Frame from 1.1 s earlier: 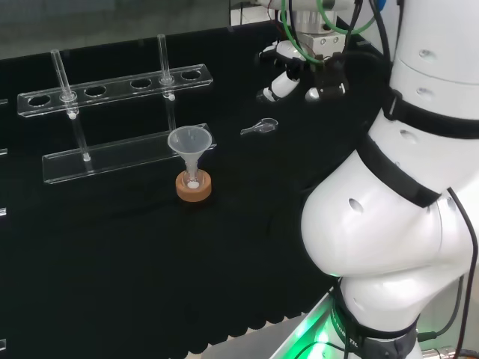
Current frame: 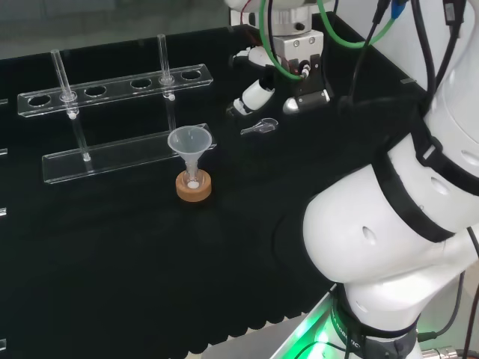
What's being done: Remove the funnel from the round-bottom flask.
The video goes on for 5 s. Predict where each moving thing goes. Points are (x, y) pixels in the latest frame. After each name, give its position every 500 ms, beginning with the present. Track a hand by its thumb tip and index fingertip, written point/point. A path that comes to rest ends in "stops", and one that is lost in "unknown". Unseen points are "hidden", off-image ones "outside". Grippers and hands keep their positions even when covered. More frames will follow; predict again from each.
robot hand: (229, 112)/(231, 63) (215, 127)/(214, 74) (201, 142)/(197, 85) (190, 154)/(184, 97) (185, 161)/(179, 109) (182, 163)/(177, 114) (181, 164)/(176, 117) (182, 168)/(175, 124) (184, 170)/(177, 132) (187, 168)/(180, 138) (188, 165)/(183, 138)

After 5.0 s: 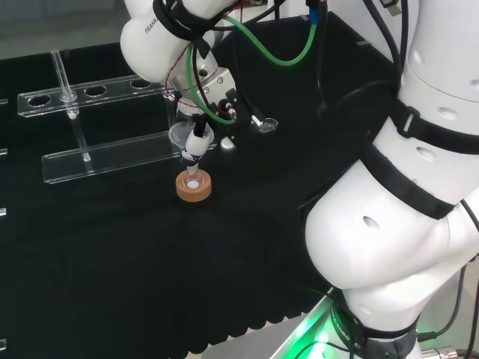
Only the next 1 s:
translucent plastic funnel: (192, 144) (190, 129) (191, 103)
robot hand: (188, 165)/(183, 138) (190, 150)/(183, 123) (191, 127)/(184, 97)

